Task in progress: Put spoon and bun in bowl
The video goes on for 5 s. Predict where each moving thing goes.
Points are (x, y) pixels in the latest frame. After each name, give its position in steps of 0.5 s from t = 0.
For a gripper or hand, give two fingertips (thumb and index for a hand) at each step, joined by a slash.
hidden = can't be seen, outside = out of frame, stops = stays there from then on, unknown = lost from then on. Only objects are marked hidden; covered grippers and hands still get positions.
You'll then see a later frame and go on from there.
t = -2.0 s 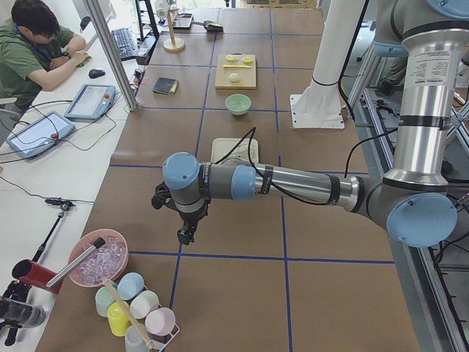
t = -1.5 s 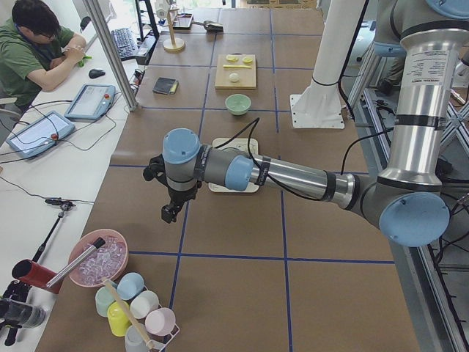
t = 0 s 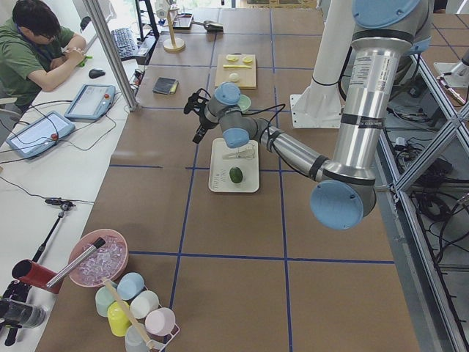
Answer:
white spoon: (240, 155) (240, 155) (240, 155) (240, 155) (239, 152) (236, 136) (234, 120) (232, 109) stops
robot's left gripper: (195, 141)/(204, 125) (219, 148)/(221, 134) (227, 157)/(225, 146) (230, 159)/(229, 149) (230, 157)/(229, 154) (229, 148)/(228, 145) (224, 125)/(223, 123) (223, 111)/(222, 108) (228, 108)/(227, 106) (232, 110)/(227, 101) (225, 107)/(227, 94)

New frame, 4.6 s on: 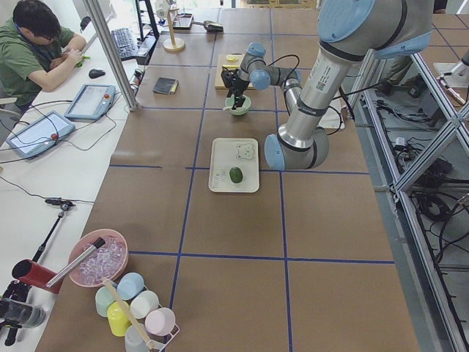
white bun: hidden hidden hidden (234, 77) (234, 77) (234, 77) (234, 77) (234, 77) (234, 79) (236, 83) (237, 86)
robot's left gripper: (233, 109)/(229, 99) (216, 109)/(221, 96) (172, 142)/(186, 129) (158, 213)/(174, 192) (189, 263)/(198, 236) (194, 258)/(201, 230) (193, 257)/(201, 229) (192, 256)/(201, 228) (192, 256)/(200, 228) (192, 255)/(200, 227) (191, 252)/(200, 224)
robot's right gripper: (222, 8)/(219, 2) (218, 7)/(214, 1) (212, 9)/(207, 3) (207, 17)/(202, 12) (213, 36)/(210, 31) (228, 62)/(225, 54) (233, 76)/(230, 67) (232, 83)/(230, 75) (233, 82)/(231, 77) (232, 81)/(232, 80) (234, 88)/(234, 87)

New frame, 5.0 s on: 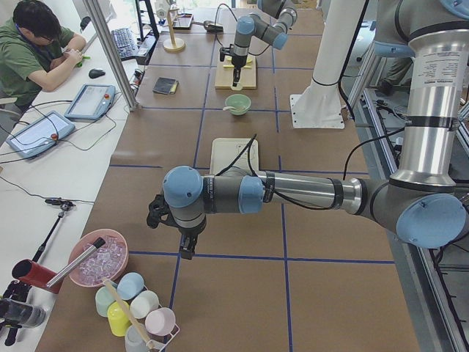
white bun: (237, 87) (242, 102) stops
robot's left gripper: (191, 252)/(200, 224) (191, 251)/(199, 223) (191, 251)/(199, 223) (192, 252)/(200, 224) (194, 254)/(202, 227) (194, 254)/(202, 226) (194, 255)/(202, 227) (196, 256)/(204, 228) (200, 257)/(208, 230) stops
robot's right gripper: (235, 89)/(235, 88) (240, 103)/(240, 102) (237, 105)/(238, 101) (226, 91)/(226, 81) (205, 44)/(202, 35) (213, 11)/(210, 3) (229, 5)/outside (233, 7)/(232, 1) stops

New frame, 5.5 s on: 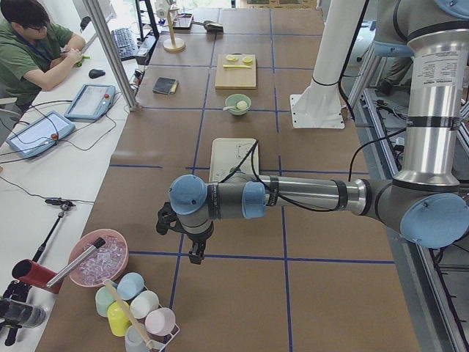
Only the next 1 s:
hand on the right: (75, 50)/(81, 52) (81, 52)/(88, 55) (86, 54)/(94, 57)

